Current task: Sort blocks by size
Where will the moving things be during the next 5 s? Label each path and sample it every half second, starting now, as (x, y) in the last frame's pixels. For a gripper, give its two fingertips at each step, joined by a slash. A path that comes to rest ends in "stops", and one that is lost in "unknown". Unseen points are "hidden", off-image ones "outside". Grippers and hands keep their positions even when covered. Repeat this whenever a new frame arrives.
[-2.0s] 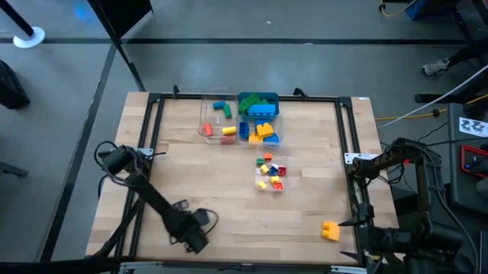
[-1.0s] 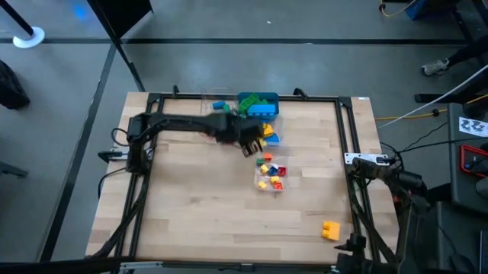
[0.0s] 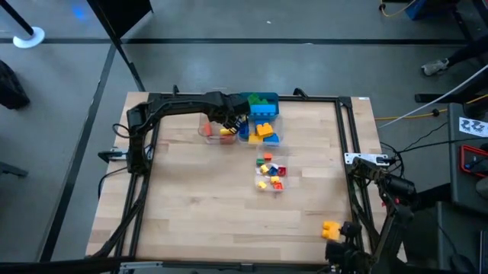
large yellow building block: (331, 231) (331, 231) (330, 231) (328, 232) (315, 227) (304, 221) (299, 216) (294, 216) (290, 216) (290, 216) hidden
robot's left gripper: (219, 113)/(226, 119) (223, 119)/(230, 126) (225, 123)/(231, 130) (226, 123)/(231, 130) (227, 123)/(233, 130) (238, 125)/(243, 133) (228, 144)/(233, 154) (224, 163)/(229, 174) (219, 173)/(224, 184) (217, 175)/(222, 186) (211, 182)/(215, 194)
robot's right gripper: (335, 249)/(339, 230) (349, 242)/(345, 224) (346, 240)/(334, 226) (341, 236)/(329, 223) (328, 233)/(318, 219) (317, 229)/(309, 213) (313, 217)/(307, 208) (304, 225)/(298, 215) (302, 228)/(300, 217) (299, 225)/(297, 214) (291, 222)/(291, 210)

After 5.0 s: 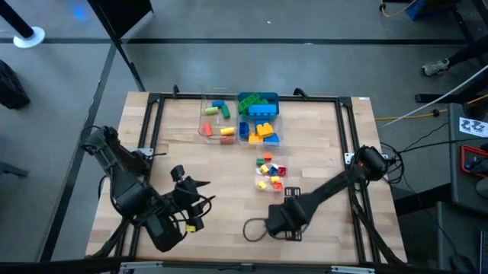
large yellow building block: hidden hidden (289, 217) (289, 217) (289, 217) (289, 218) (290, 218) (290, 220) (282, 227) (269, 188) (254, 137)
robot's left gripper: (211, 182)/(215, 194) (206, 207)/(210, 219) (211, 212)/(214, 222) (211, 211)/(214, 222) (211, 212)/(214, 222) (211, 211)/(214, 222) (211, 212)/(214, 222) (211, 212)/(214, 222) (215, 204)/(219, 214) (226, 189)/(230, 198) (225, 191)/(229, 199)
robot's right gripper: (291, 222)/(291, 210) (290, 220)/(290, 209) (301, 221)/(299, 210) (295, 215)/(295, 205) (296, 217)/(296, 208) (294, 219)/(294, 210) (292, 219)/(293, 211) (293, 219)/(293, 216) (288, 228)/(288, 228) (273, 203)/(273, 202) (254, 134)/(254, 133)

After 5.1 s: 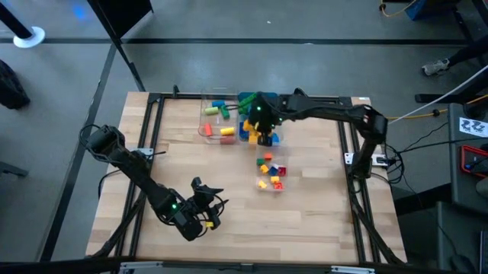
robot's left gripper: (225, 191)/(229, 199) (229, 176)/(235, 184) (235, 140)/(239, 149) (222, 129)/(225, 139) (206, 133)/(209, 141) (199, 138)/(200, 145) (199, 141)/(200, 149) (199, 146)/(201, 153) stops
robot's right gripper: (254, 130)/(254, 130) (258, 127)/(258, 123) (258, 118)/(258, 112) (280, 123)/(280, 117) (318, 130)/(319, 124) (333, 138)/(333, 133) (318, 138)/(318, 133) (306, 143)/(307, 138) (306, 141)/(307, 136) (305, 142)/(306, 137) (306, 150)/(306, 145)

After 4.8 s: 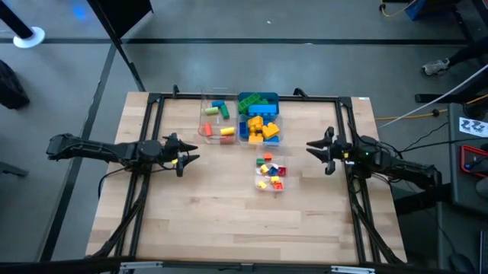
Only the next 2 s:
robot's left gripper: (198, 149)/(200, 156) (195, 143)/(196, 150) stops

